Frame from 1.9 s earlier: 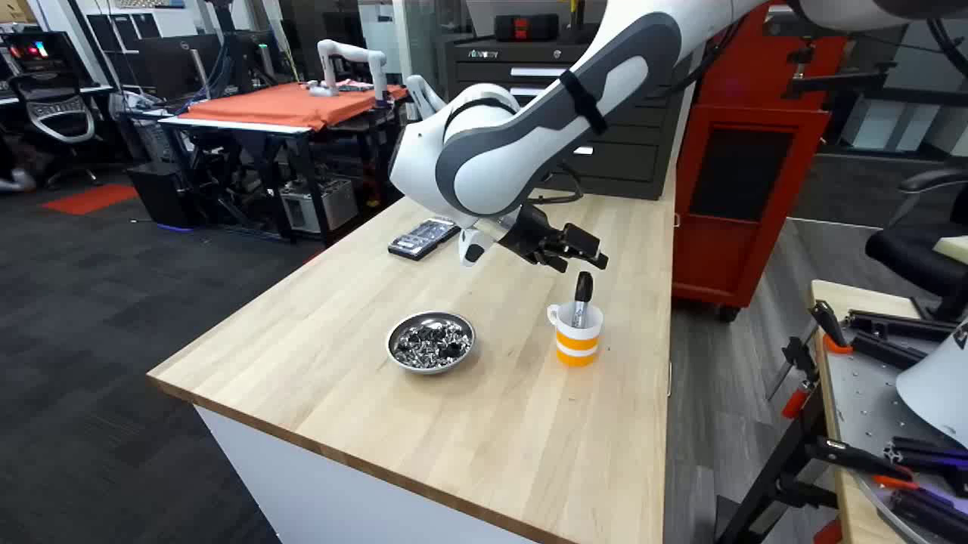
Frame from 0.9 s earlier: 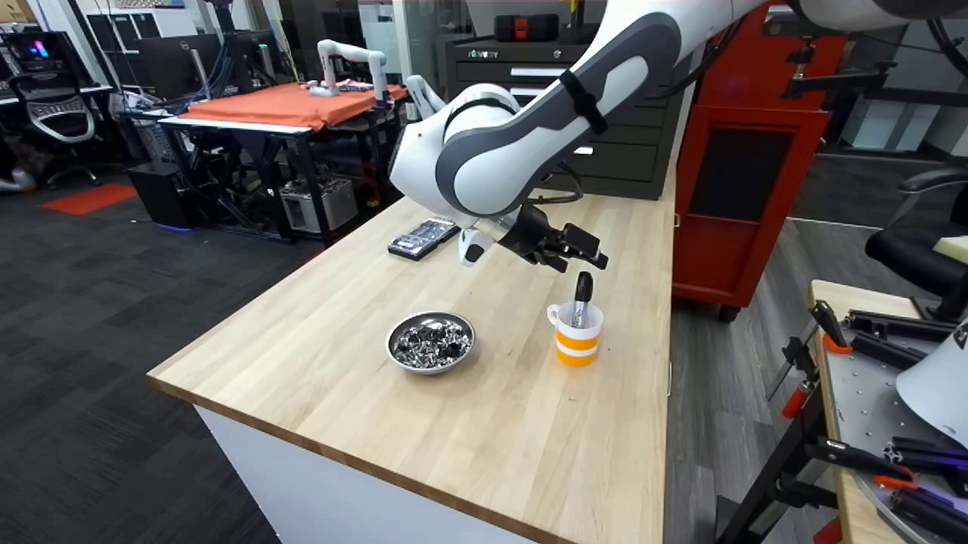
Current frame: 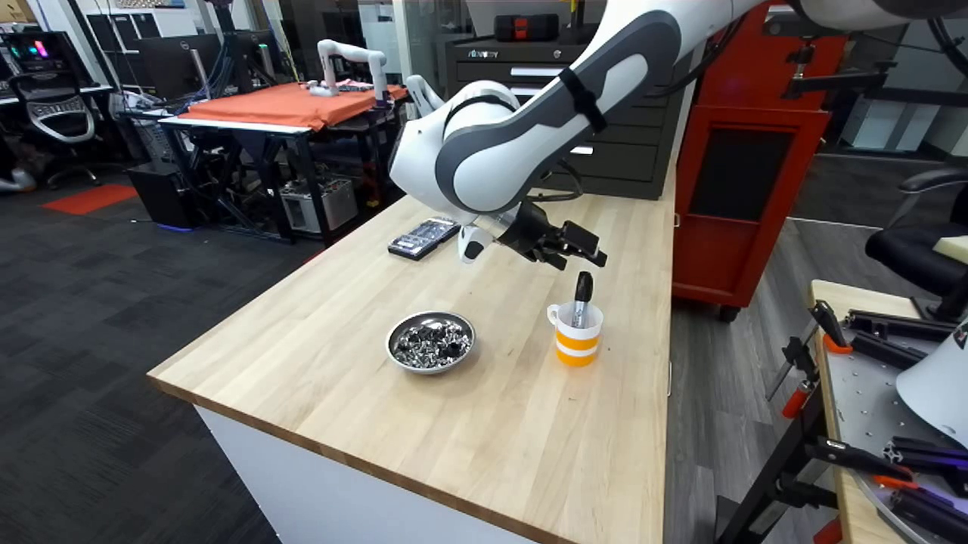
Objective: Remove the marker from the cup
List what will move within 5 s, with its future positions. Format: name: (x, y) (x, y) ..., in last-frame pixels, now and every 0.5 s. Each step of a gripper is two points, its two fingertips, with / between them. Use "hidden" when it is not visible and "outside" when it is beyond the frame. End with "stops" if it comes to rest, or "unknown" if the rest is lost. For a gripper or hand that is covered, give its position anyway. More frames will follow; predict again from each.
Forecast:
gripper: (565, 265)/(601, 262) (560, 246)/(594, 245) (557, 219)/(582, 227) (570, 217)/(582, 236) (595, 226)/(592, 253) (614, 245)/(596, 272) (618, 253)/(595, 278) (614, 254)/(591, 278) (612, 259)/(589, 284) (597, 261)/(580, 287) (586, 269)/(574, 294)

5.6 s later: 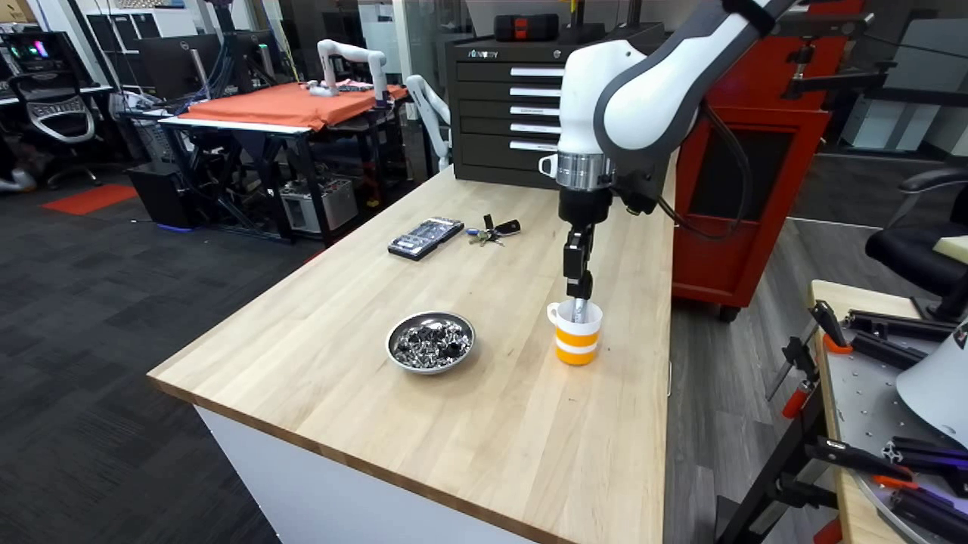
black and gray marker: (579, 310) (594, 313) (594, 313) (589, 314) (588, 314) (588, 314) (588, 314) (593, 312) (601, 305) (606, 297) (608, 278)
orange and white striped cup: (576, 332) (588, 335) (588, 335) (588, 335) (588, 335) (588, 335) (588, 335) (596, 330) (606, 324) stops
gripper: (579, 279)/(573, 294) (581, 282)/(578, 293) (593, 275)/(590, 297) (600, 275)/(599, 297) (600, 274)/(602, 297) (594, 271)/(598, 294) (586, 275)/(591, 299) (583, 284)/(585, 298) (582, 288)/(583, 295) (586, 285)/(587, 292) (590, 253)/(592, 260)

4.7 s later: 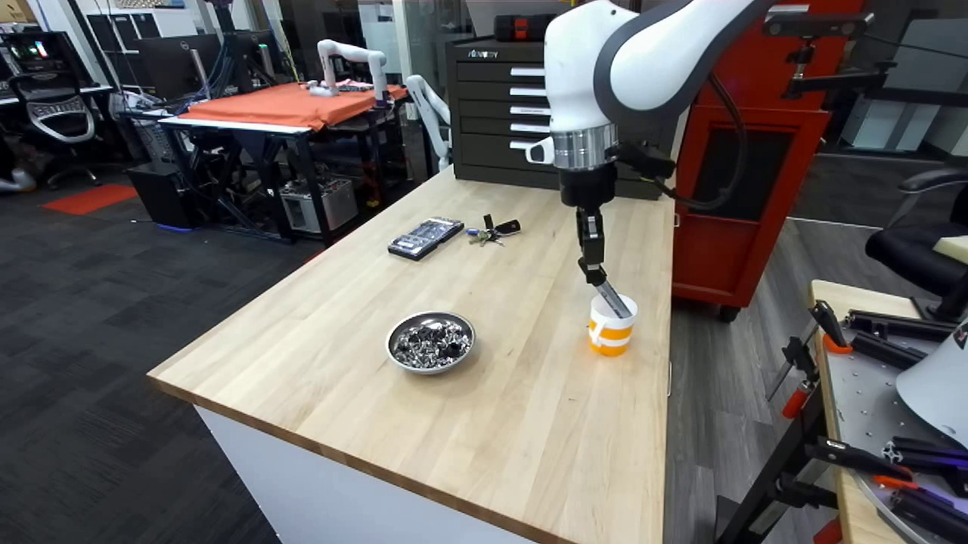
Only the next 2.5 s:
black and gray marker: (608, 293) (608, 265) (608, 237) (598, 257) (587, 276) (578, 295)
gripper: (591, 273)/(592, 280) (587, 234)/(589, 241) (588, 217)/(589, 224) (583, 244)/(584, 251) (572, 262)/(573, 269) (569, 268)/(571, 280)

